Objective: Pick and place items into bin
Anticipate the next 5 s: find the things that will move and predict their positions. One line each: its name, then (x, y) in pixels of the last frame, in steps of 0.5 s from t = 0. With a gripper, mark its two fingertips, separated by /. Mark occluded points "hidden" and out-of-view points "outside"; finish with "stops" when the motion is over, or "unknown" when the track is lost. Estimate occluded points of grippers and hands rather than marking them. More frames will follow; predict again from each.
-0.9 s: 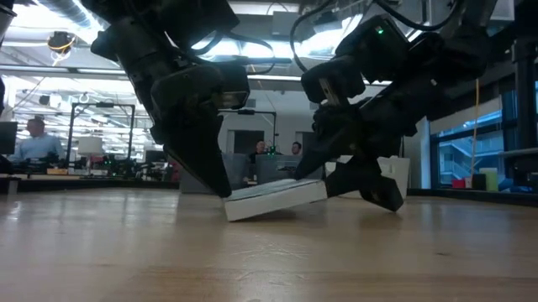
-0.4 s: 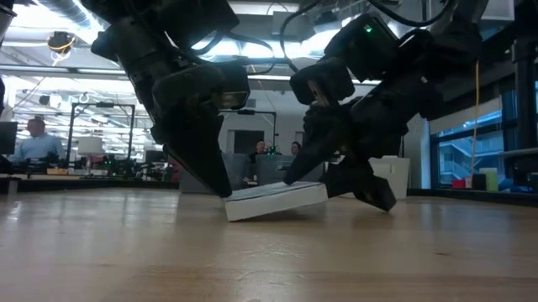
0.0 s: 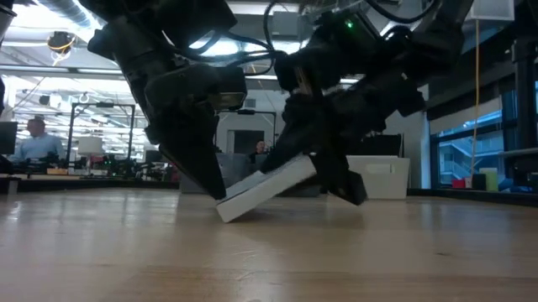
flat white box: (266, 186) (267, 180) (267, 148) (299, 90) (354, 86) (364, 119) (372, 144) (367, 152) (363, 160) (361, 169) hidden
robot's left gripper: (223, 201)/(224, 201) (225, 197)/(226, 197) (221, 110)/(223, 106) (204, 73)/(206, 70) (200, 79)/(202, 76) (201, 82)/(203, 80) stops
robot's right gripper: (264, 185)/(275, 205) (264, 182)/(270, 195) (270, 140)/(272, 153) (299, 68)/(298, 74) (356, 90)/(357, 91) (364, 121)/(366, 120) (371, 146)/(373, 146) (361, 138)/(362, 138) (363, 159)/(364, 159) (360, 169)/(361, 169) (362, 169)/(363, 169)

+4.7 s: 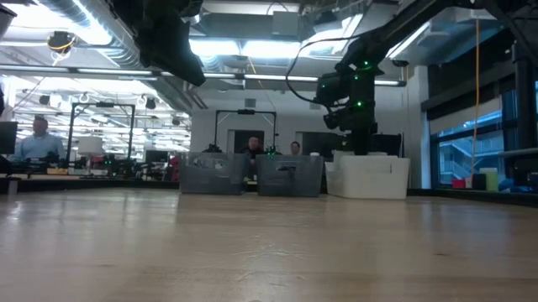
robot's left gripper: (202, 85)/(204, 83) (202, 85)/(204, 83) (196, 86)/(198, 84) (176, 52)/(176, 49) (148, 44)/(148, 40) (141, 59)/(140, 55) (145, 88)/(145, 85) stops
robot's right gripper: (360, 169)/(361, 169) (369, 165)/(370, 164) (343, 112)/(346, 115) (351, 39)/(352, 46) (376, 27)/(375, 38) (405, 31)/(401, 42) (412, 46)/(407, 56) (409, 69)/(405, 78) (411, 121)/(408, 127) (411, 118)/(408, 124) (411, 100)/(410, 105)

